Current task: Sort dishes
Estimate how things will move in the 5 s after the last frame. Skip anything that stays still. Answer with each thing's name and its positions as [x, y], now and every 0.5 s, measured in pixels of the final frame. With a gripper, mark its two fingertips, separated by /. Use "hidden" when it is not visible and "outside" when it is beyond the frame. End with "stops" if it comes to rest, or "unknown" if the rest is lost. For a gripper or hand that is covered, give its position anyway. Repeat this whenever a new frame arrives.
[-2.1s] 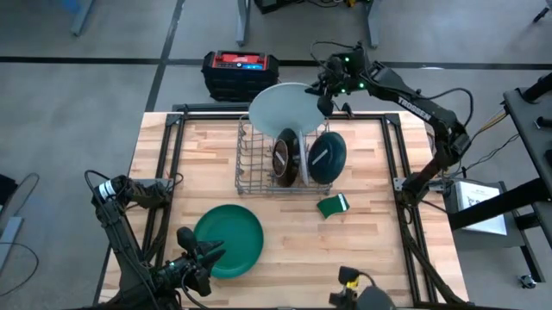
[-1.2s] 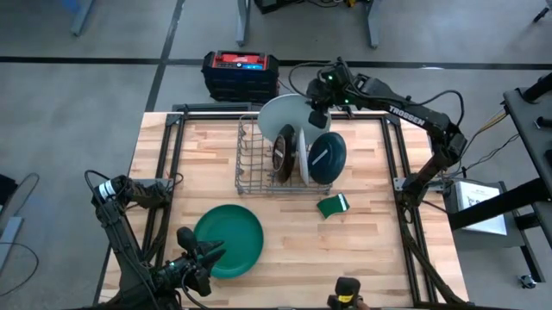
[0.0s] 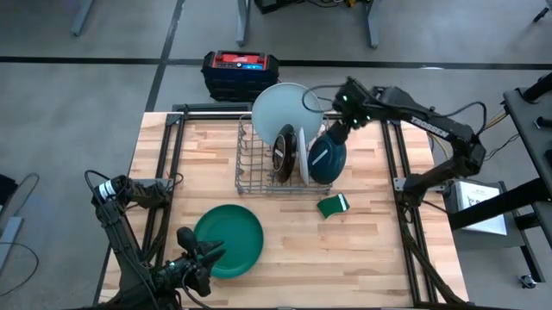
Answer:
green plate: [228, 241] [228, 241] [228, 241] [228, 241] [228, 241] [228, 241] [228, 241] [228, 241] [228, 241] [228, 243] [232, 252]
robot's left gripper: [223, 242]/[225, 249] [223, 243]/[224, 250] [223, 242]/[225, 250] [223, 242]/[225, 250] [223, 242]/[225, 250] [212, 245]/[215, 253] [212, 245]/[215, 252] [219, 253]/[221, 260] [220, 253]/[222, 260] [227, 256]/[229, 262] [236, 263]/[237, 270]
robot's right gripper: [334, 128]/[341, 120] [354, 146]/[362, 141] [337, 153]/[340, 151] [330, 146]/[331, 145] [331, 143]/[331, 142] [344, 170]/[345, 169] [319, 224]/[319, 223] [284, 250]/[285, 249] [268, 252]/[273, 246] [258, 243]/[266, 236] [260, 236]/[263, 233]

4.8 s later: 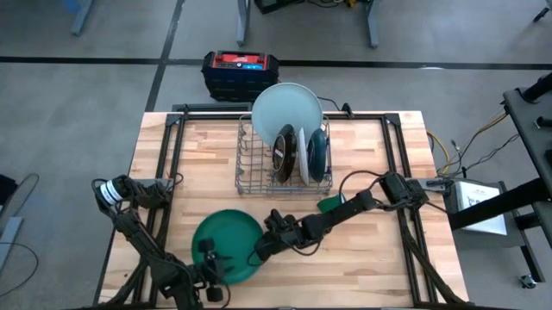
green plate: [228, 246] [239, 260] [254, 265] [279, 193] [283, 142] [273, 140] [268, 144] [267, 147] [265, 150] [261, 151] [256, 151]
robot's left gripper: [233, 259]/[234, 266] [231, 270]/[232, 278] [208, 290]/[209, 299] [208, 288]/[209, 296] [207, 282]/[209, 290] [207, 280]/[209, 289] [215, 275]/[218, 283] stops
robot's right gripper: [259, 239]/[265, 234] [262, 233]/[262, 232] [270, 228]/[270, 228] [295, 166]/[295, 166] [290, 134]/[290, 134] [272, 143]/[272, 143] [263, 160]/[263, 160] [263, 170]/[263, 170] [265, 174]/[265, 174] stops

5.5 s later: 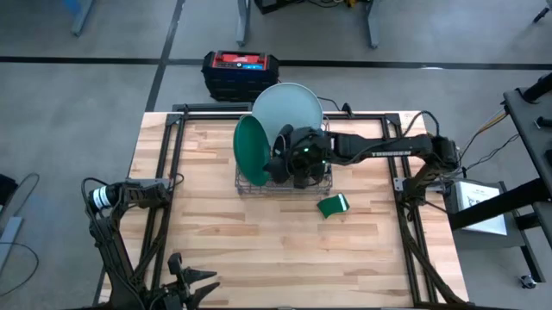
robot's left gripper: [217, 274]/[220, 283] [230, 253]/[234, 260] [241, 214]/[244, 221] [285, 249]/[282, 256] [276, 237]/[272, 245] [243, 189]/[243, 197] [219, 184]/[218, 191] [214, 184]/[214, 192] [201, 152]/[205, 157] [167, 129]/[174, 129] [164, 116]/[170, 117]
robot's right gripper: [265, 170]/[263, 171] [279, 160]/[279, 159] [286, 215]/[286, 215] [300, 213]/[300, 213] [323, 219]/[323, 219] [313, 181]/[313, 181] [345, 182]/[345, 182] [361, 184]/[361, 184] [358, 188]/[358, 188] [353, 184]/[353, 184] [353, 184]/[353, 184]

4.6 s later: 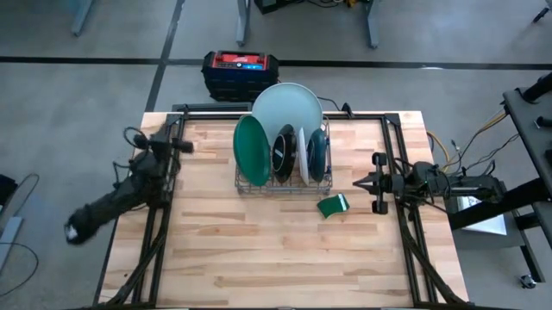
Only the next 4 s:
robot's left gripper: [170, 123]/[176, 125] [171, 117]/[176, 118] [168, 118]/[173, 117] [180, 122]/[185, 123] [182, 124]/[188, 124] [184, 125]/[190, 125] stops

